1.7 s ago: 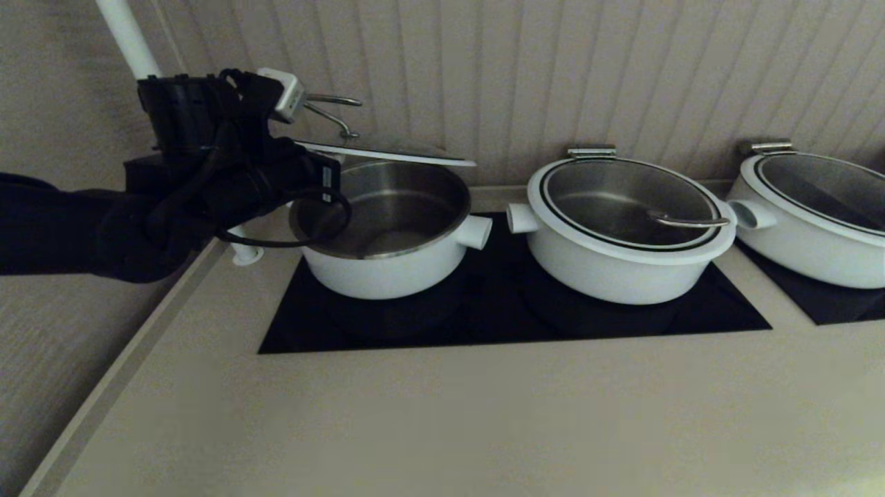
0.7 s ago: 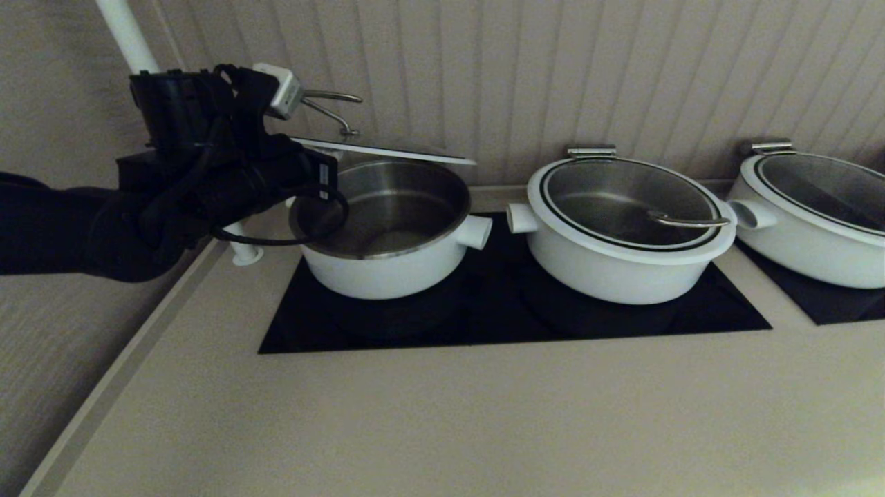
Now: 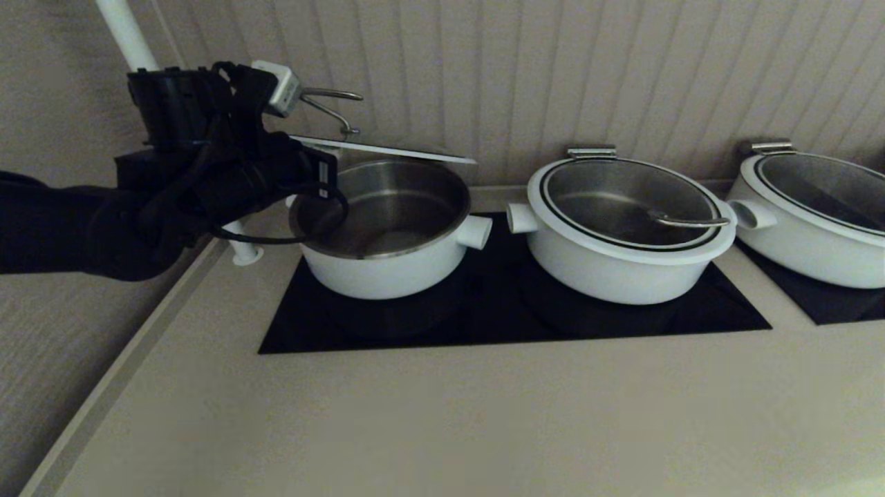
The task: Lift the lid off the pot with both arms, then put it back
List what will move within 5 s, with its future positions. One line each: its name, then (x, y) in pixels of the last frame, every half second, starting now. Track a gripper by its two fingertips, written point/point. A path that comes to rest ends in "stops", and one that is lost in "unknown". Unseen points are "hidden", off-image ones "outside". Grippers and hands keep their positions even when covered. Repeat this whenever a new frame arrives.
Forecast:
glass pot lid with white rim and metal handle: (376, 148) (376, 148) (376, 142) (377, 134) (379, 122) (380, 109) (382, 96) stops
robot's left gripper: (339, 146)/(341, 146) (339, 146)/(341, 147) (337, 141)/(339, 141) (333, 114)/(335, 114) (330, 93)/(332, 93) (329, 75)/(331, 76) (329, 39)/(331, 40) (331, 32)/(333, 33) (330, 31)/(332, 32) (314, 13)/(317, 13) outside

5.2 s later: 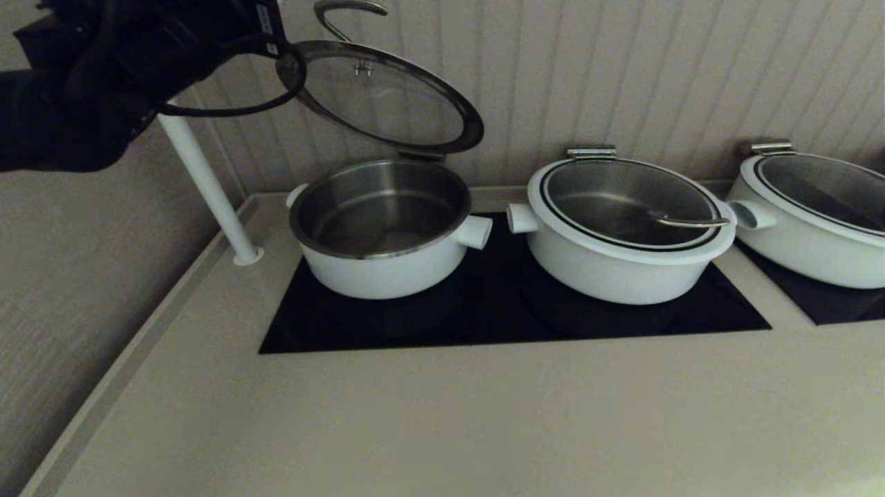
glass pot lid with white rim and metal handle: (380, 97) (380, 97) (380, 97) (380, 97) (380, 97) (380, 98) (380, 99) (379, 105) (378, 112) (377, 119) (377, 125)
robot's left gripper: outside outside outside (295, 4)/(297, 5) (311, 19)/(313, 20) (316, 28)/(318, 29) (317, 35)/(320, 36) (318, 46)/(320, 47) (317, 54)/(319, 54) (316, 70)/(318, 70) (313, 85)/(315, 86)

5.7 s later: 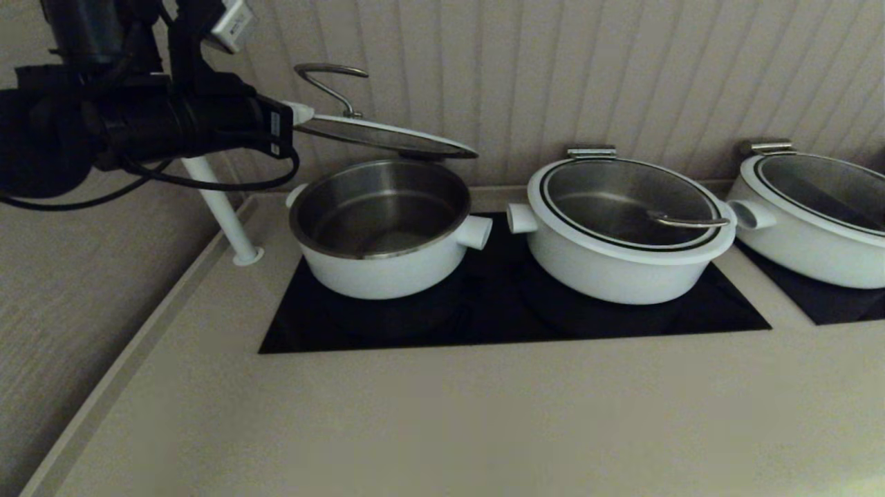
glass pot lid with white rim and metal handle: (376, 134) (376, 133) (376, 133) (376, 137) (376, 139) (376, 146) (376, 153) (376, 158) (376, 162) (376, 169) (376, 179)
robot's left gripper: (311, 109)/(313, 110) (311, 125)/(313, 126) (310, 104)/(312, 105) (311, 76)/(313, 77) (325, 100)/(327, 100) (329, 119)/(331, 120) (322, 131)/(324, 132) (313, 135)/(315, 136) (315, 152)/(317, 152) (316, 161)/(318, 162) (313, 176)/(315, 177)

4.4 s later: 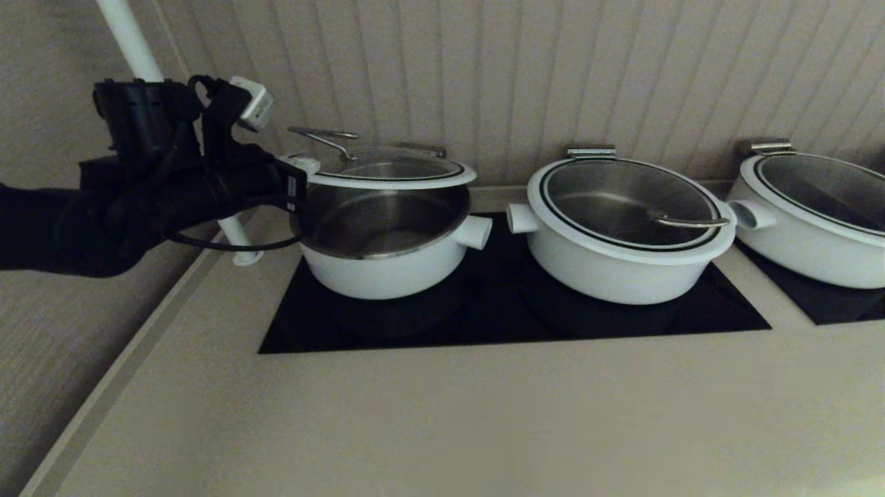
glass pot lid with white rim and metal handle: (376, 167) (376, 177) (376, 182) (377, 190) (379, 196) (379, 200) (379, 201) (379, 204) stops
robot's left gripper: (316, 162)/(318, 162) (313, 172)/(315, 172) (314, 182)/(316, 183) (317, 190)/(319, 190) (322, 205)/(323, 205) (323, 210)/(325, 211) (325, 216)/(327, 216) (325, 217)/(326, 218) (325, 238)/(326, 238) (326, 247)/(328, 248) (327, 255)/(328, 256)

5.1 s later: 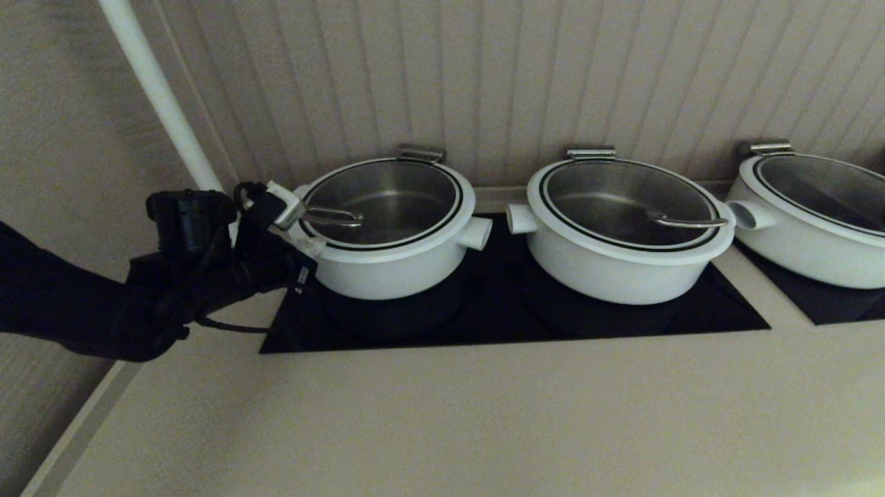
robot's left gripper: (326, 256)/(328, 257) (323, 248)/(325, 249) (346, 233)/(348, 235) (359, 218)/(361, 220) (360, 196)/(362, 198) (316, 193)/(318, 196) (194, 284)/(197, 287) (75, 423)/(79, 426) outside outside outside

